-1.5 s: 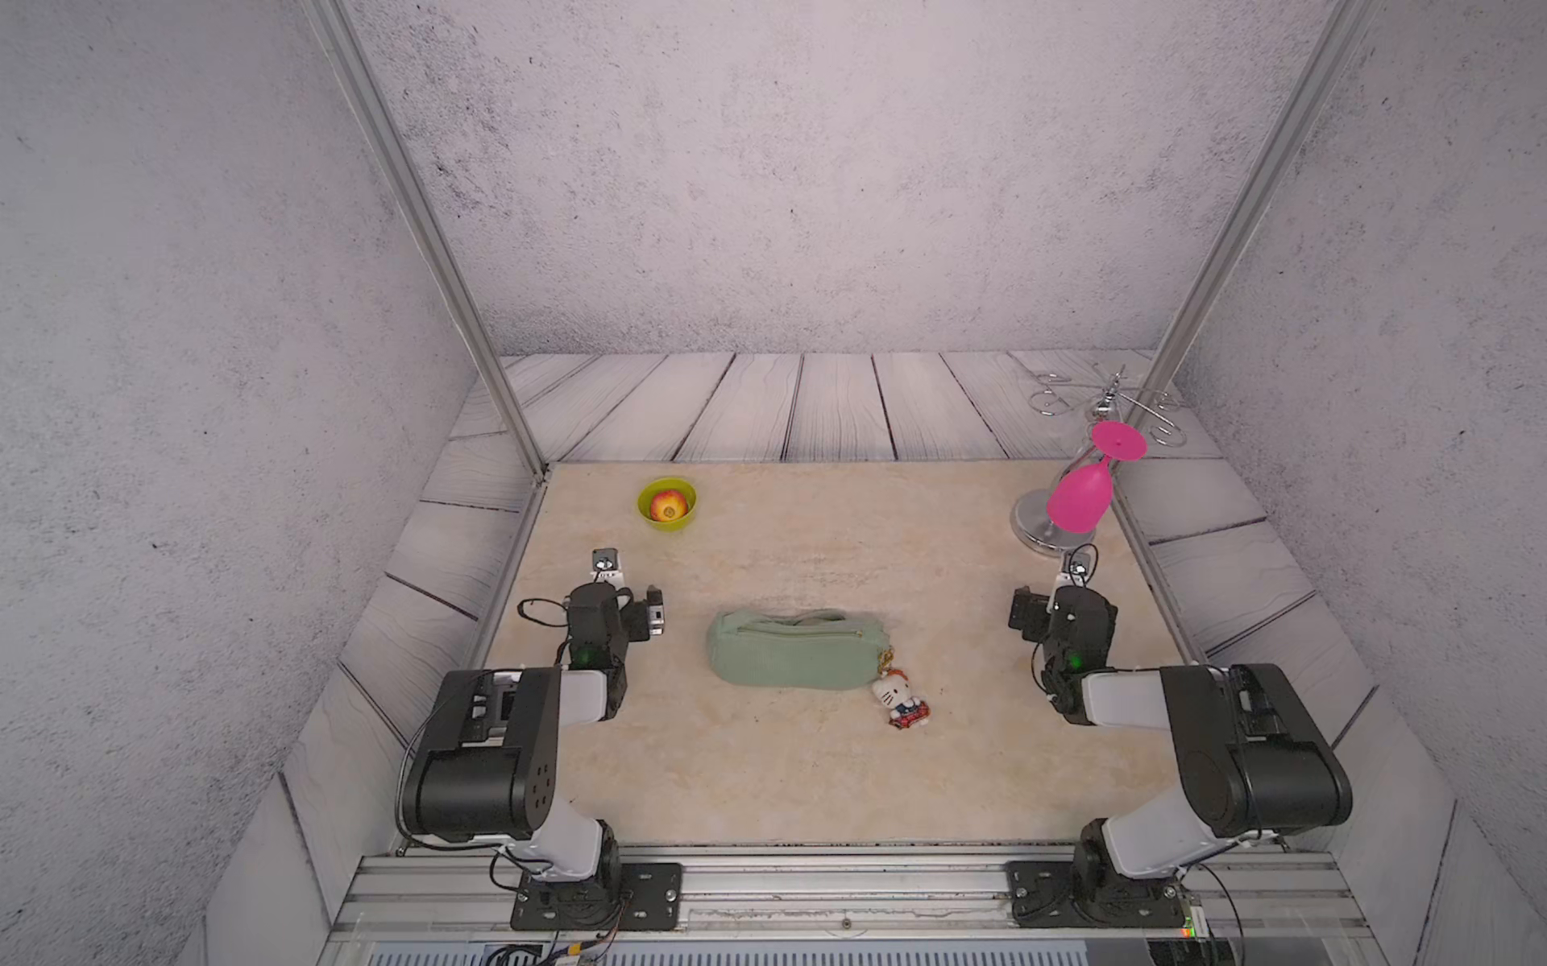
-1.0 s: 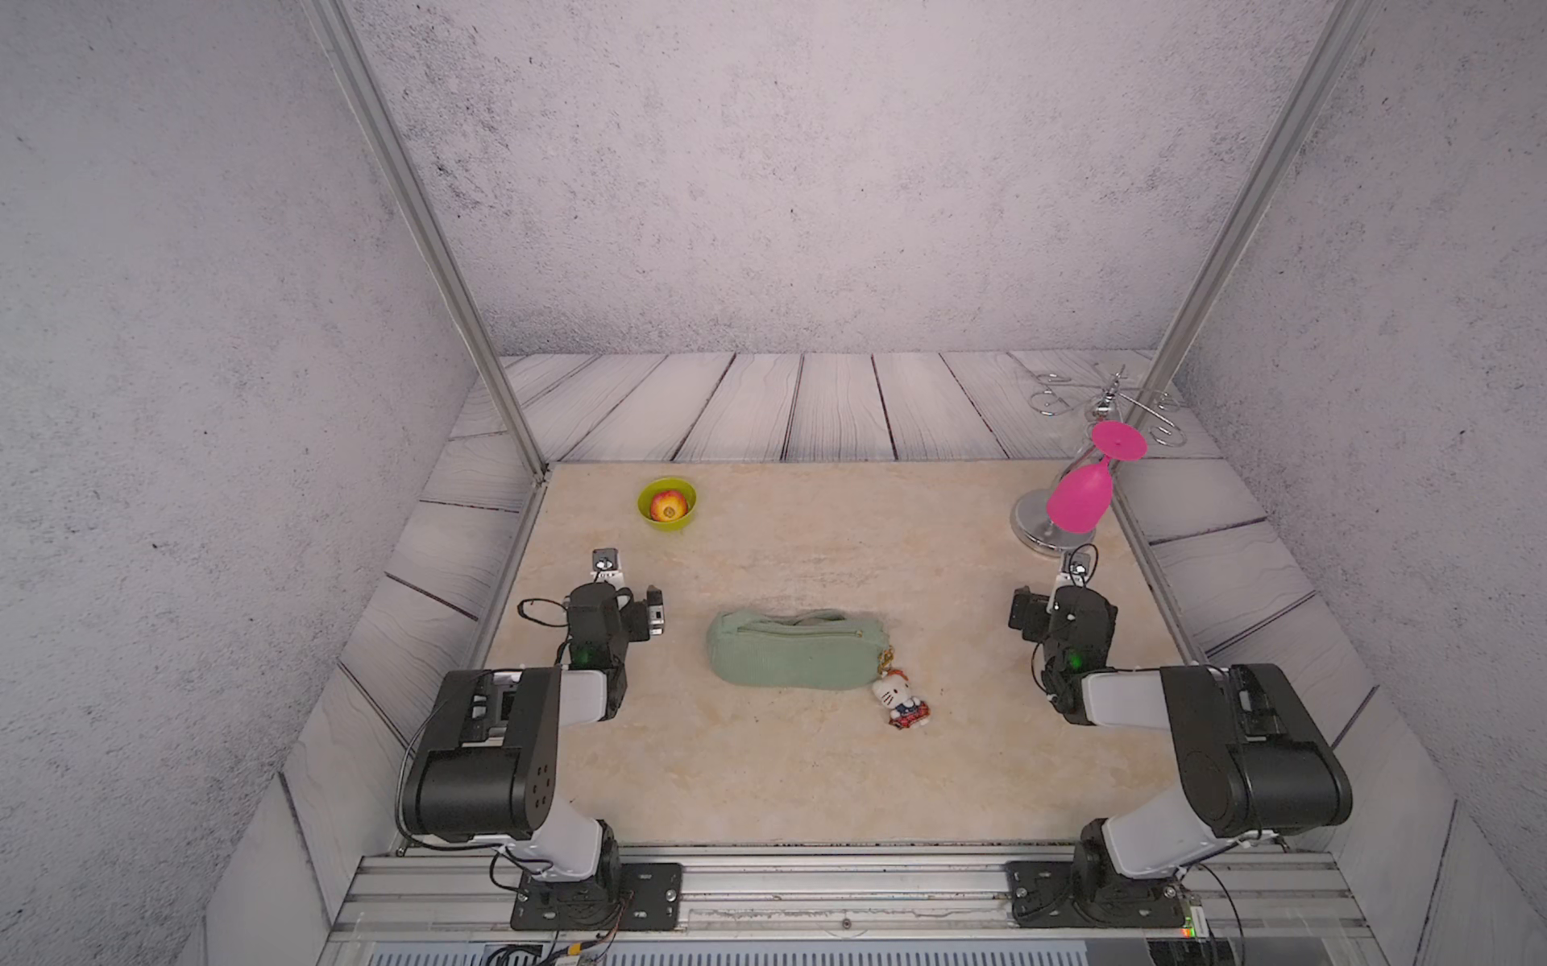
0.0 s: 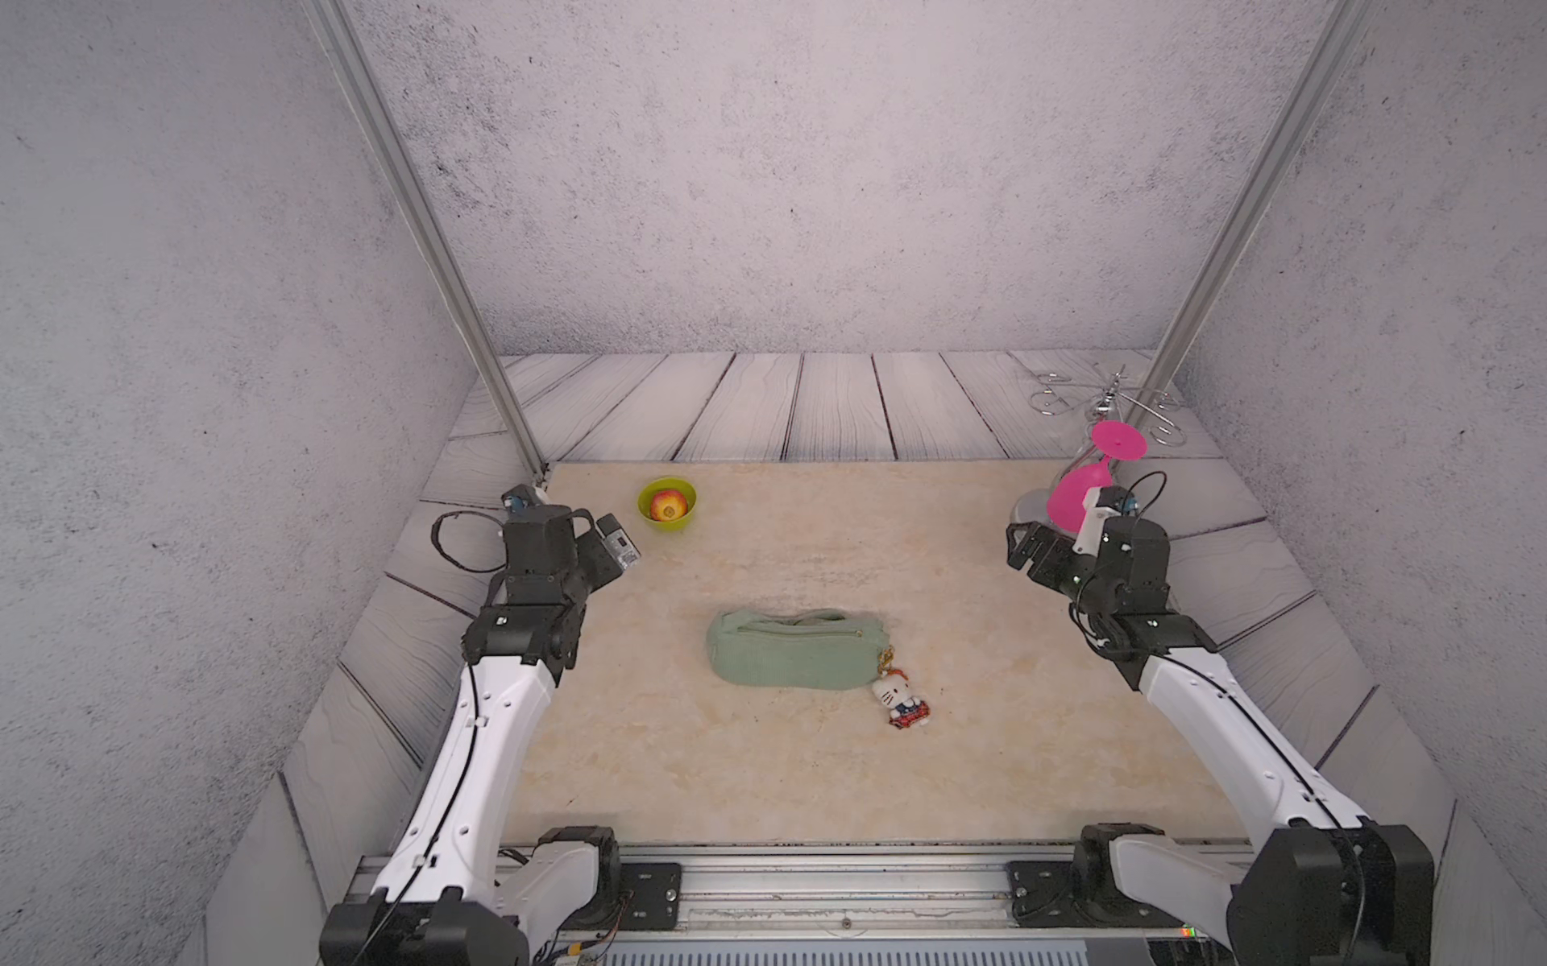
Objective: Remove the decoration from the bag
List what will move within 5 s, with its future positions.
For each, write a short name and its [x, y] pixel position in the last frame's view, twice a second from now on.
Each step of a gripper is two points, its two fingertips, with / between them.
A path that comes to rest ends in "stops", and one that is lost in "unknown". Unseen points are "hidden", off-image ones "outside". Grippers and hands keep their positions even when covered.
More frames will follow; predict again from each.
green fabric bag: [798, 647] [798, 647] [798, 647] [798, 647] [798, 647] [775, 641] [753, 628] stops
white and red cat keychain: [899, 698] [899, 698] [899, 698] [899, 698] [899, 698] [880, 690] [854, 692] stops
robot's left gripper: [563, 564]/[621, 529] [687, 634]/[732, 587] [775, 664]/[814, 612] [813, 651]/[843, 598] [828, 642]/[849, 604] [798, 631]/[802, 624] [761, 631]/[781, 605] [746, 629]/[780, 613] [782, 669]/[813, 668] [805, 662]/[831, 662] [814, 660]/[836, 660]
robot's right gripper: [1009, 528]/[1060, 552] [961, 611]/[996, 633] [937, 629]/[969, 647] [915, 644]/[946, 658] [915, 645]/[942, 653] [898, 653]/[919, 657] [872, 641]/[889, 643] [864, 644]/[887, 646] [873, 644]/[913, 650] [882, 646]/[926, 653] [883, 647]/[927, 654]

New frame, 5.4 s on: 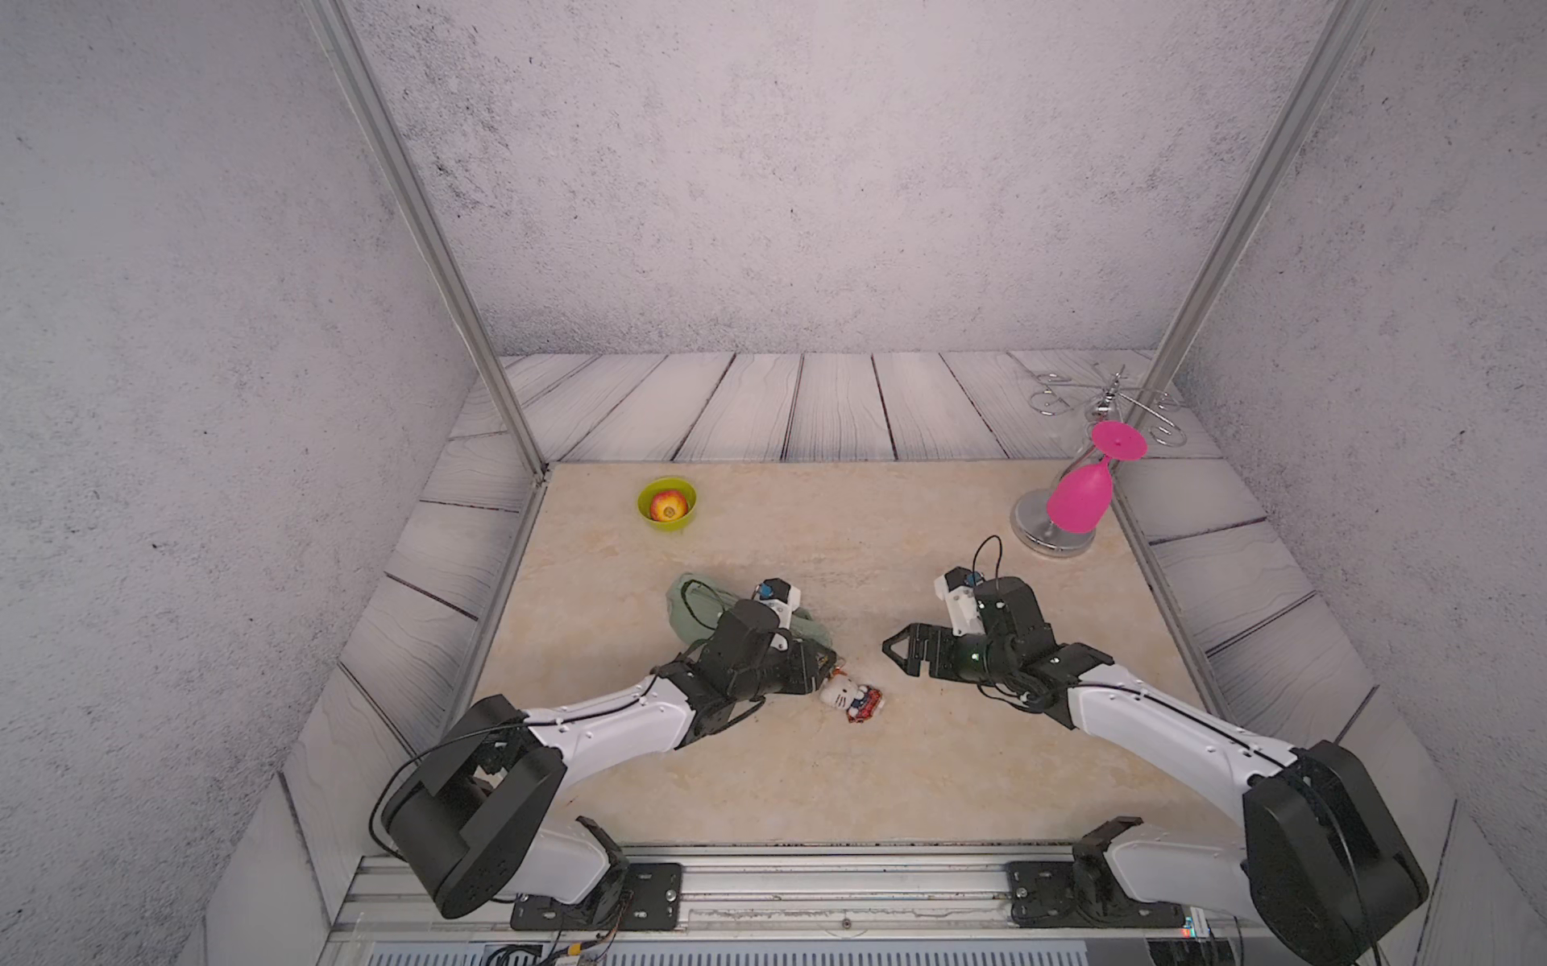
white and red cat keychain: [848, 693] [848, 693] [848, 690] [845, 685] [843, 675] [842, 661] [844, 650] stops
robot's left gripper: [817, 657]/[835, 657] [822, 655]/[830, 655] [833, 643]/[836, 642] [832, 642]/[834, 640] [826, 636]/[828, 634] [823, 628]/[825, 625] stops
robot's right gripper: [884, 647]/[929, 654] [884, 647]/[929, 654] [884, 648]/[929, 654] [893, 638]/[936, 642] [880, 652]/[916, 648] [874, 655]/[915, 640] [866, 651]/[906, 630] [864, 653]/[903, 630] [861, 648]/[901, 623] [843, 644]/[888, 610] [839, 642]/[883, 609]

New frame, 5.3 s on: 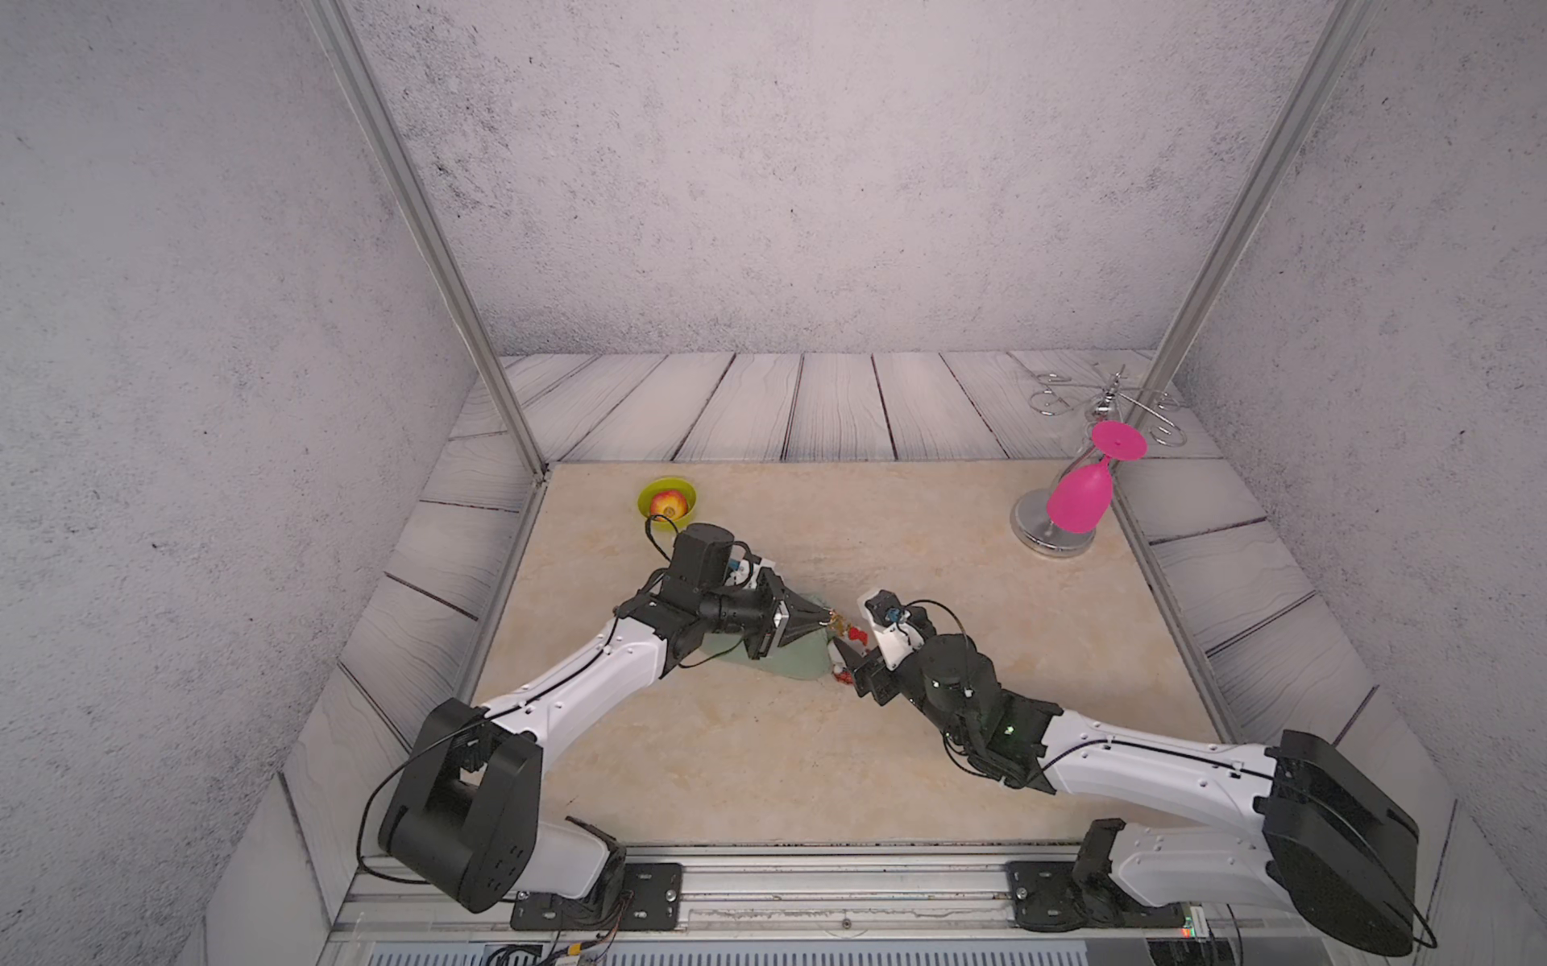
robot's right gripper: [835, 640]/[879, 607] [827, 647]/[869, 613] [829, 639]/[871, 607] [824, 631]/[863, 601] [827, 630]/[859, 604] [830, 629]/[856, 607] [833, 627]/[852, 612] [837, 627]/[847, 619] [834, 634]/[858, 616] stops

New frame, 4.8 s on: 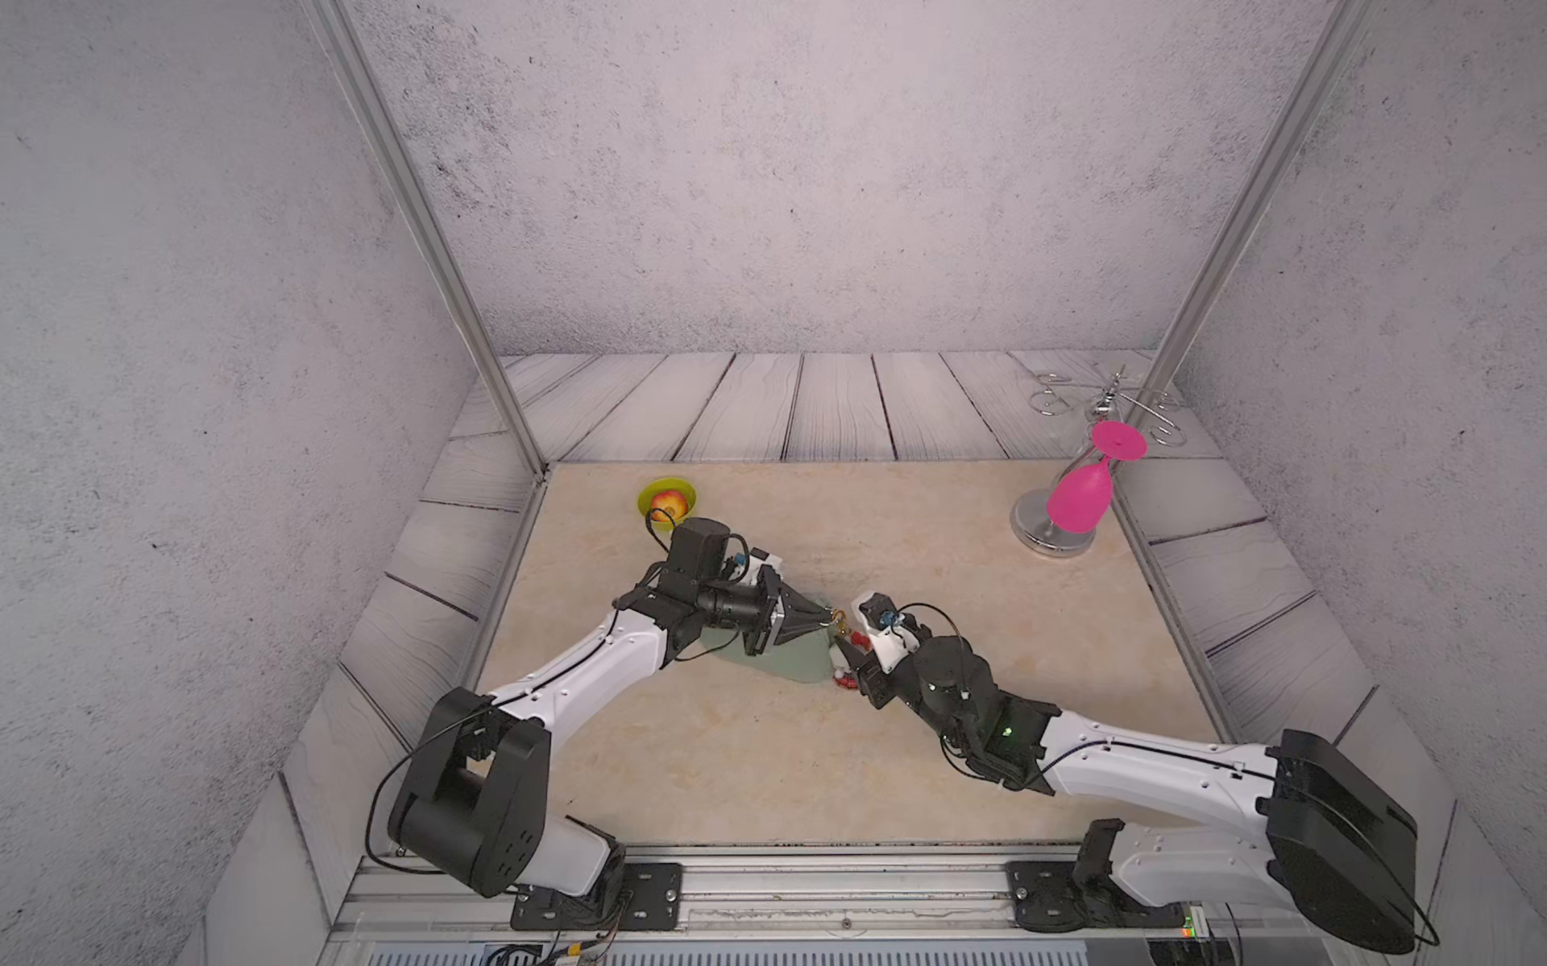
robot's right gripper: [837, 638]/[869, 613] [833, 641]/[865, 616] [828, 633]/[859, 609] [832, 629]/[855, 611] [831, 626]/[845, 614] [835, 621]/[840, 617] [840, 621]/[844, 618] [845, 619]/[849, 617] [837, 619]/[841, 617] [836, 611]/[839, 609] [838, 605]/[842, 604]

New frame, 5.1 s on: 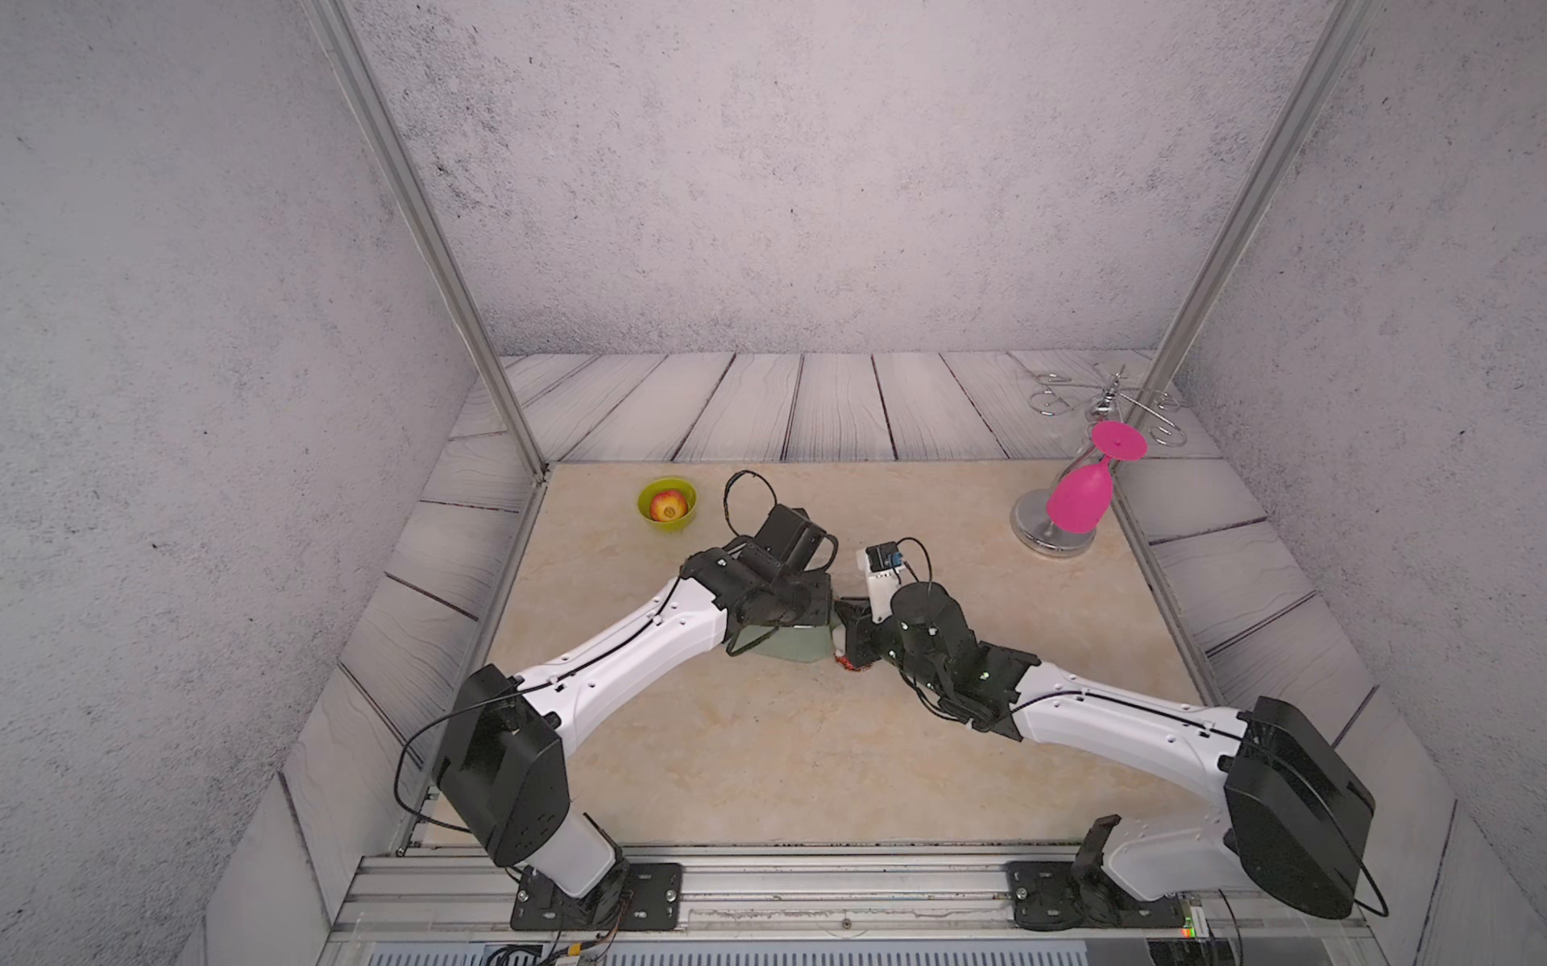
green fabric bag: [761, 613] [718, 599] [730, 608] [741, 614] [750, 616] stops
white and red cat keychain: [851, 640] [805, 662] [819, 662] [832, 659] [843, 649] stops
robot's left gripper: [813, 605]/[816, 605] [768, 633]/[772, 633] [789, 628]/[791, 628] [807, 614]/[809, 613] [816, 607]/[818, 606] stops
robot's right gripper: [837, 601]/[841, 600] [847, 548]/[848, 548] [856, 601]/[886, 593] [838, 629]/[866, 612] [830, 642]/[864, 617] [824, 633]/[860, 609] [824, 625]/[860, 605] [826, 612]/[864, 595] [826, 612]/[859, 597] [822, 618]/[851, 602] [822, 623]/[849, 607]

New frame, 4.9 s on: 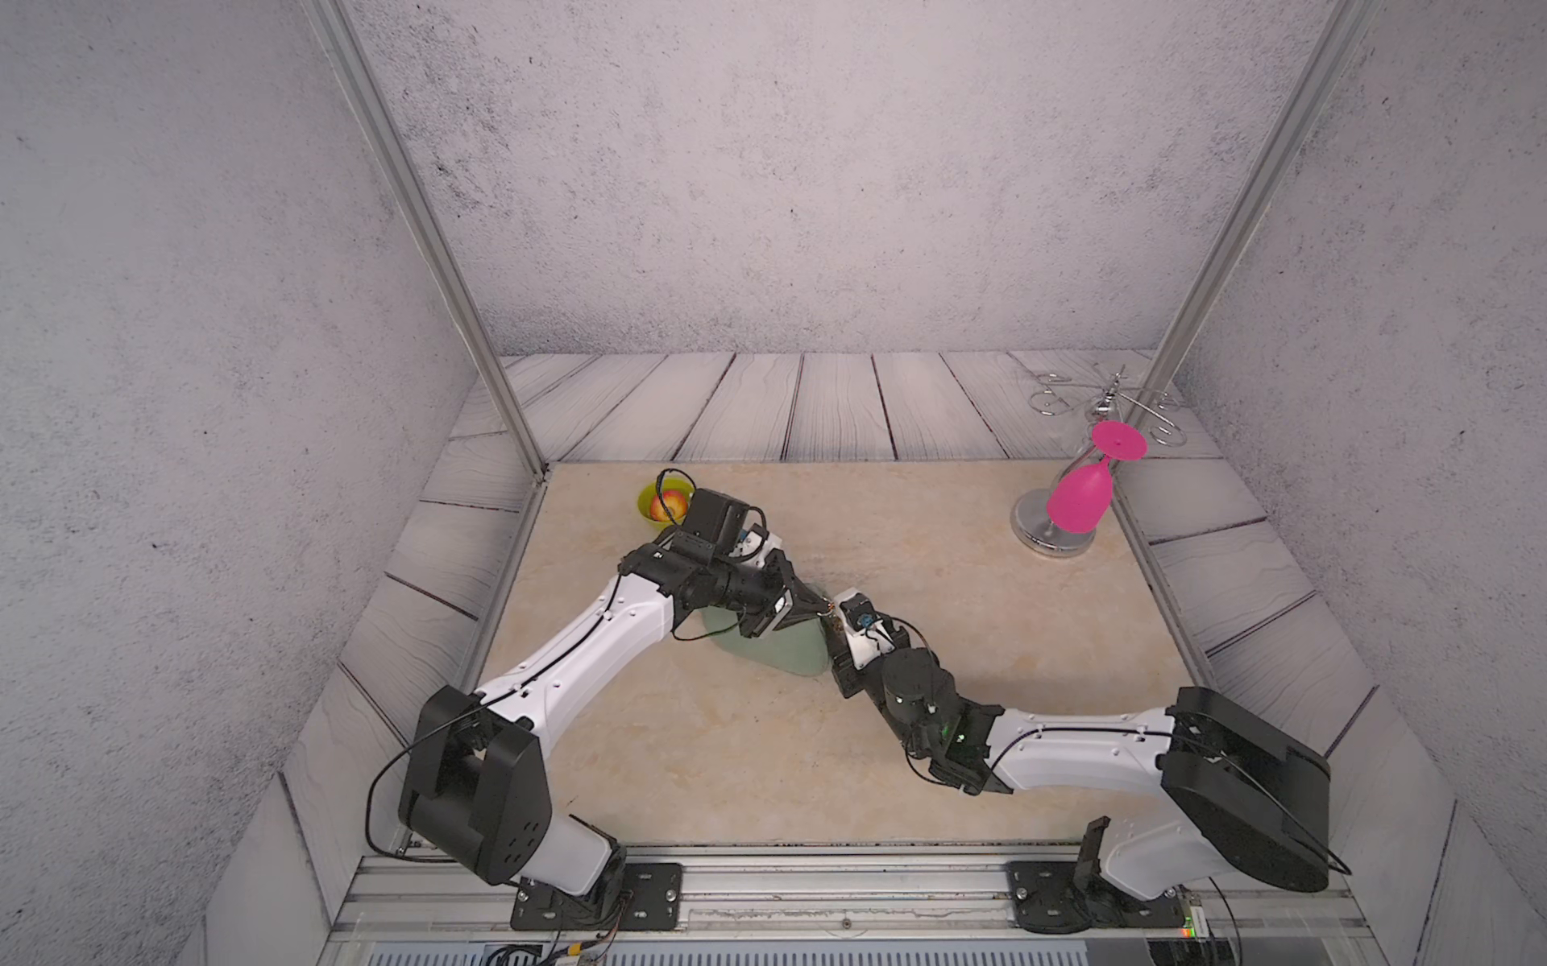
white and red cat keychain: [848, 645] [848, 647] [847, 645] [846, 646] [846, 647] [846, 647] [844, 647] [840, 639] [841, 623] [840, 605] [846, 611]
robot's right gripper: [822, 621]/[850, 605] [821, 623]/[848, 608] [818, 617]/[845, 602] [822, 617]/[840, 606] [825, 616]/[837, 610] [829, 617]/[837, 612] [827, 618]/[835, 613] [820, 608]/[827, 604] [825, 594]/[833, 591] [832, 584]/[840, 581] [851, 563]/[860, 561]

